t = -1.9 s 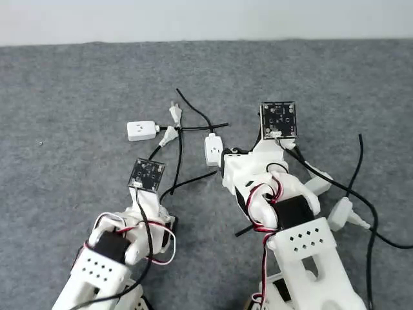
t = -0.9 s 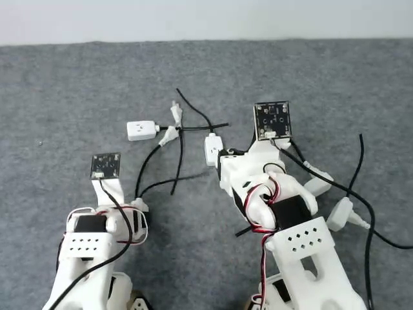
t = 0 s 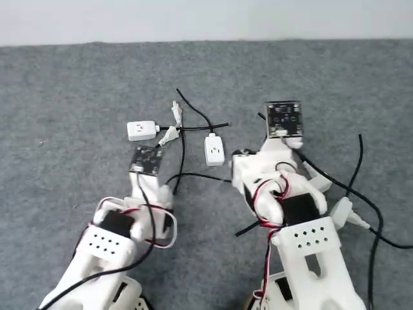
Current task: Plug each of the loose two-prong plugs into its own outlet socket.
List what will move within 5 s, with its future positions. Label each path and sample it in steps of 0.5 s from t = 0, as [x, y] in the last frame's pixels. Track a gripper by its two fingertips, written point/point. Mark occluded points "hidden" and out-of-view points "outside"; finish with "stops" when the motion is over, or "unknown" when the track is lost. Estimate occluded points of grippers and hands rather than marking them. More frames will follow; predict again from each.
white outlet socket with black cord: [161, 202] [192, 202] [182, 204] hidden hidden [186, 207] hidden [165, 207] [161, 206] [158, 206] [157, 206]
left gripper: [148, 207]/[168, 212] [180, 208]/[201, 208] [171, 206]/[215, 210] [173, 202]/[206, 207] [174, 199]/[191, 204] [166, 203]/[181, 204] [181, 201]/[196, 202] [170, 197]/[184, 197] [157, 198]/[172, 197] [149, 200]/[163, 199] [141, 200]/[156, 198]
right gripper: [267, 184]/[255, 184] [281, 184]/[269, 183] [281, 184]/[269, 183] [281, 184]/[269, 183] [280, 184]/[268, 183] [277, 185]/[265, 184] [277, 185]/[265, 184] [277, 185]/[265, 184] [277, 185]/[265, 184] [263, 187]/[251, 187] [239, 190]/[228, 192]

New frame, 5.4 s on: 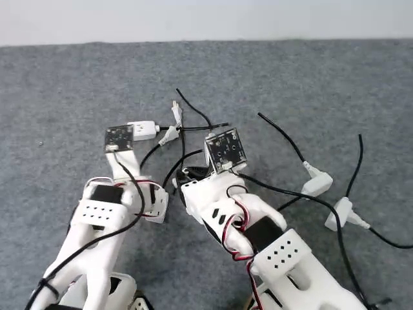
white outlet socket with black cord: [157, 206] [157, 206] [157, 206] [157, 206] hidden hidden hidden hidden [189, 212] stops
left gripper: [136, 200]/[150, 198] [111, 206]/[124, 213] [108, 204]/[123, 207] [117, 196]/[132, 195] [138, 196]/[155, 197] [159, 197]/[177, 199] [158, 193]/[175, 195] [156, 190]/[174, 191] [156, 188]/[173, 189] [160, 196]/[176, 198] [164, 204]/[179, 206]
right gripper: [220, 192]/[209, 196] [208, 192]/[198, 197] [177, 191]/[166, 195] [203, 176]/[191, 179] [228, 174]/[216, 176] [254, 172]/[242, 173] [254, 172]/[242, 173] [254, 172]/[242, 173] [255, 172]/[243, 173] [259, 171]/[248, 171] [264, 170]/[252, 169]

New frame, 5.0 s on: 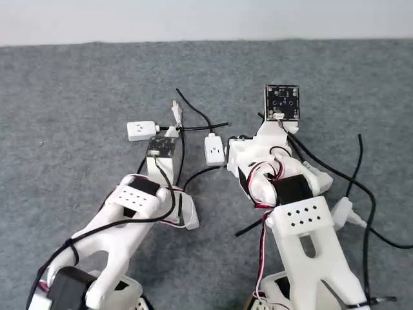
white outlet socket with black cord: [189, 212] hidden hidden hidden [158, 208] [157, 205] [174, 198] [195, 190] [203, 187] stops
left gripper: [164, 204]/[179, 206] [164, 200]/[179, 202] [163, 196]/[179, 198] [163, 192]/[179, 194] [148, 196]/[177, 205] [146, 199]/[169, 206] [164, 196]/[185, 199] [185, 192]/[206, 191] [194, 190]/[228, 186] [158, 196]/[193, 191] [140, 201]/[167, 197]
right gripper: [264, 170]/[252, 169] [264, 170]/[252, 169] [264, 170]/[252, 169] [264, 170]/[252, 169] [264, 170]/[252, 169] [262, 170]/[251, 170] [268, 172]/[256, 171] [276, 173]/[264, 173] [279, 174]/[267, 173] [261, 180]/[249, 181] [243, 184]/[231, 187]

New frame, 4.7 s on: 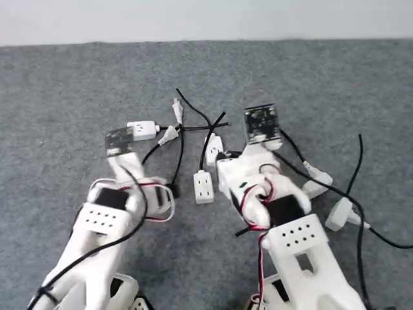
left gripper: [143, 199]/[179, 192] [137, 203]/[159, 201] [136, 205]/[155, 203] stops
right gripper: [254, 182]/[242, 184] [235, 185]/[224, 188] [225, 186]/[214, 190] [221, 187]/[210, 191] [217, 187]/[206, 191] [218, 185]/[207, 189] [218, 183]/[207, 187] [219, 184]/[208, 188] [219, 185]/[208, 188] [218, 187]/[207, 191] [216, 191]/[206, 197]

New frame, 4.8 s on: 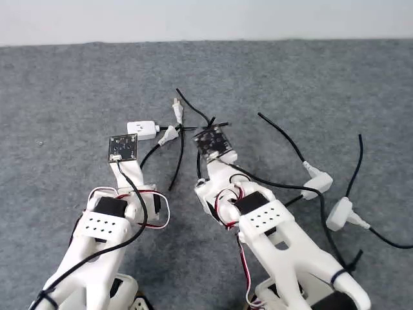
white outlet socket with black cord: hidden [214, 150] hidden [214, 150] hidden hidden [229, 145] [231, 144] [232, 143] [223, 150] [207, 152]
left gripper: [136, 205]/[155, 203] [136, 205]/[155, 203] [136, 205]/[155, 203] [123, 203]/[141, 198] [123, 203]/[141, 198] [146, 200]/[175, 195] [170, 193]/[206, 187] [195, 168]/[227, 162] [221, 143]/[248, 136] [213, 144]/[234, 140] [198, 143]/[219, 141]
right gripper: [216, 190]/[206, 195] [216, 192]/[206, 199] [217, 192]/[206, 197] [210, 195]/[199, 200] [226, 181]/[215, 185] [289, 189]/[278, 188] [339, 195]/[329, 190] [338, 193]/[328, 189] [337, 191]/[327, 187] stops

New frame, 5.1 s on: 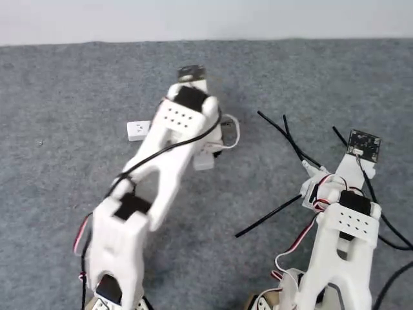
white outlet socket with black cord: [203, 152] [168, 205] [168, 213] [169, 214] hidden hidden hidden [142, 216] stops
left gripper: [194, 143]/[216, 141] [158, 201]/[179, 204] [156, 207]/[176, 210] [153, 206]/[175, 209] [158, 211]/[193, 219] [151, 210]/[185, 217] [140, 209]/[169, 213] [129, 207]/[154, 208] [121, 207]/[146, 204] [112, 208]/[141, 199] [104, 209]/[135, 195]
right gripper: [335, 191]/[324, 188] [335, 191]/[324, 188] [334, 192]/[322, 188] [334, 192]/[322, 188] [334, 192]/[322, 188] [334, 192]/[322, 188] [334, 192]/[322, 188] [334, 192]/[322, 188] [303, 181]/[290, 179] [263, 169]/[250, 168] [223, 156]/[211, 157]

